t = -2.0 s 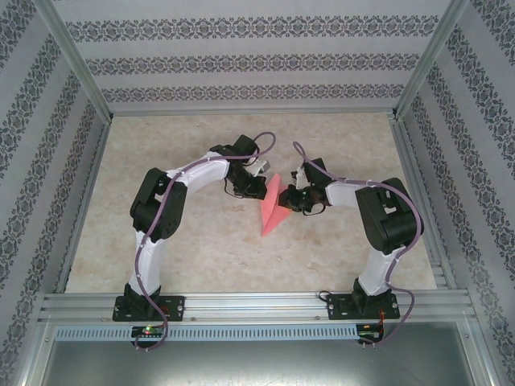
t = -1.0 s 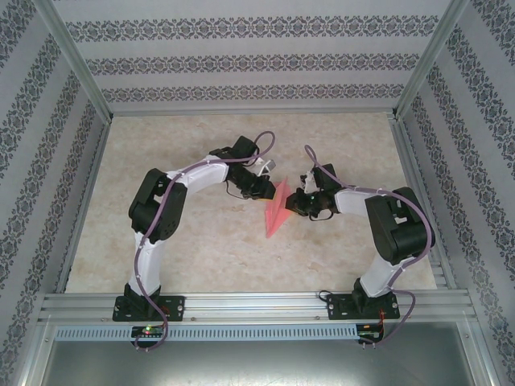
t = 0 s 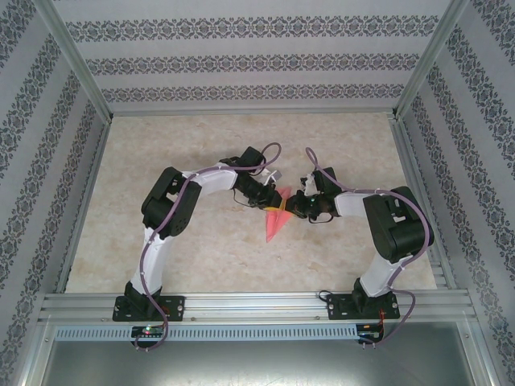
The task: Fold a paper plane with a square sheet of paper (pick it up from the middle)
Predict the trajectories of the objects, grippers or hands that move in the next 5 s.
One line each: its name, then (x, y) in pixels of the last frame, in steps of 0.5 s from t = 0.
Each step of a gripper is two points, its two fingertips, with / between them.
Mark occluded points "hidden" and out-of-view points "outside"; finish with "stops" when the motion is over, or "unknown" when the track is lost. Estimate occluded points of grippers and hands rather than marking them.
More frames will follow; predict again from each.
robot's left gripper: (280, 209)/(282, 209) (274, 209)/(276, 208) (273, 209)/(275, 209) (272, 209)/(274, 209) (270, 208)/(272, 208) (268, 206)/(271, 206) (268, 206)/(270, 206) (266, 205)/(269, 204) (256, 211)/(262, 212) (257, 225)/(263, 226) (260, 219)/(268, 219)
robot's right gripper: (284, 209)/(285, 209) (284, 208)/(285, 209) (280, 209)/(281, 210) (275, 211)/(276, 211) (273, 210)/(273, 211) stops

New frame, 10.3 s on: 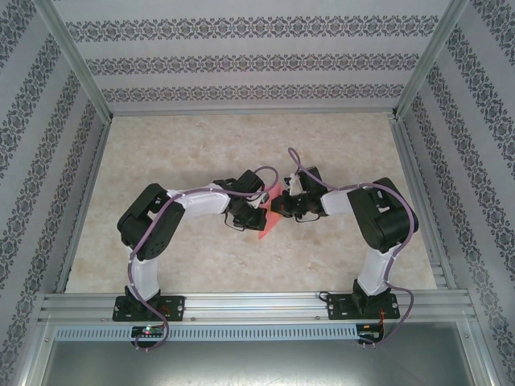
robot's left gripper: (261, 229)/(263, 229) (261, 230)/(262, 230) (261, 230)/(261, 230) (260, 231)/(260, 231) (260, 231)/(260, 231) (261, 230)/(261, 230) (261, 230)/(262, 231) (259, 233)/(260, 234) (254, 243)/(255, 244) (245, 223)/(252, 224) (254, 213)/(262, 213)
robot's right gripper: (270, 210)/(270, 210) (267, 213)/(267, 213) (269, 213)/(269, 213) (278, 194)/(278, 194) (287, 184)/(287, 184) (272, 204)/(272, 204) (271, 207)/(271, 207) (270, 207)/(270, 207) (269, 206)/(269, 206) (271, 193)/(276, 196) (273, 193)/(280, 197)

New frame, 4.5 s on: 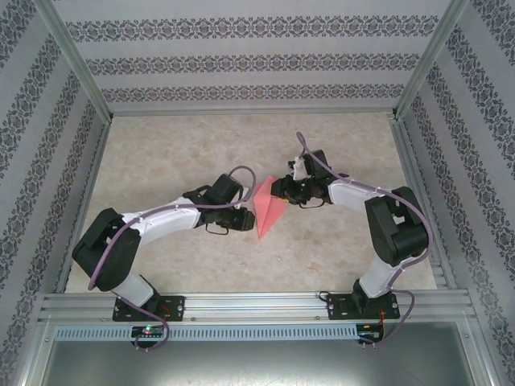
pink folded paper: (268, 205) (269, 205) (269, 205) (267, 204) (263, 197) (259, 188) (255, 179) (254, 176) (255, 175) (250, 175) hidden
robot's left gripper: (245, 223)/(252, 225) (254, 213)/(262, 213) (260, 210)/(262, 209) (256, 209)/(259, 209) (244, 199)/(254, 195) (237, 193)/(251, 186) (240, 195)/(249, 182) (248, 189)/(253, 179) (250, 188)/(253, 184) (250, 188)/(251, 187) (219, 175)/(220, 175)
robot's right gripper: (270, 193)/(276, 196) (273, 193)/(280, 197) (267, 198)/(273, 202) (262, 197)/(265, 199) (261, 191)/(261, 191) (257, 173)/(257, 173) (254, 169)/(254, 169) (254, 169)/(254, 169) (254, 170)/(254, 170) (254, 169)/(256, 173) (274, 167)/(281, 173)

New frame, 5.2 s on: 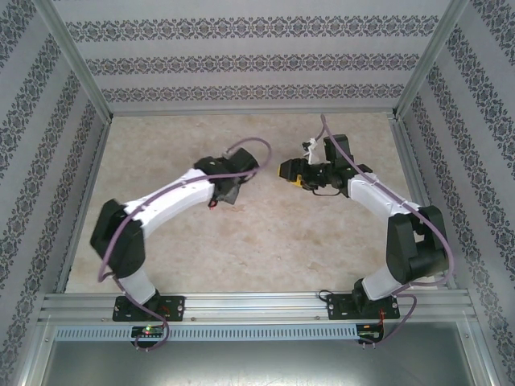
robot's left gripper: (218, 188)/(219, 189) (240, 213)/(243, 218) (248, 220)/(261, 235) (242, 209)/(260, 220) (208, 201)/(225, 199) (207, 207)/(223, 202) (212, 209)/(227, 203) (227, 216)/(239, 211) (238, 217)/(244, 214) (241, 217)/(242, 217) (241, 218)/(242, 218)
robot's right gripper: (277, 173)/(287, 179) (291, 175)/(302, 182) (292, 176)/(304, 182) (284, 184)/(296, 189) (254, 204)/(260, 205) (239, 222)/(243, 223) (248, 229)/(249, 229) (248, 228)/(248, 228) (249, 228)/(249, 228) (250, 226)/(251, 227) (254, 227)/(255, 227)

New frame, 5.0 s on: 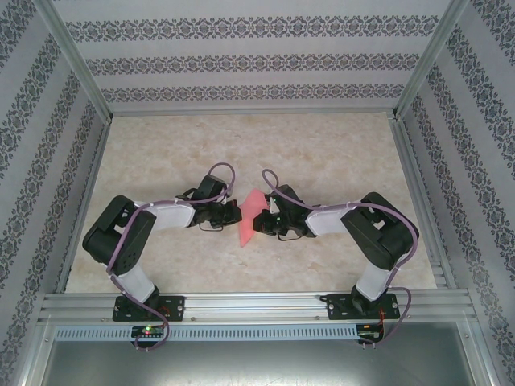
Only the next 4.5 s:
robot's left gripper: (241, 218)/(241, 218) (245, 216)/(248, 215) (244, 218)/(247, 218) (243, 221)/(243, 221) (249, 222)/(249, 222) (251, 223)/(251, 223) (252, 222)/(253, 222) (255, 222)/(256, 222) stops
robot's right gripper: (254, 227)/(255, 227) (254, 226)/(254, 226) (254, 226)/(254, 226) (254, 226)/(254, 226) (254, 226)/(254, 226) (257, 225)/(257, 225) (258, 226)/(259, 226) (258, 225)/(259, 226) (259, 225)/(259, 225) (265, 216)/(266, 216)

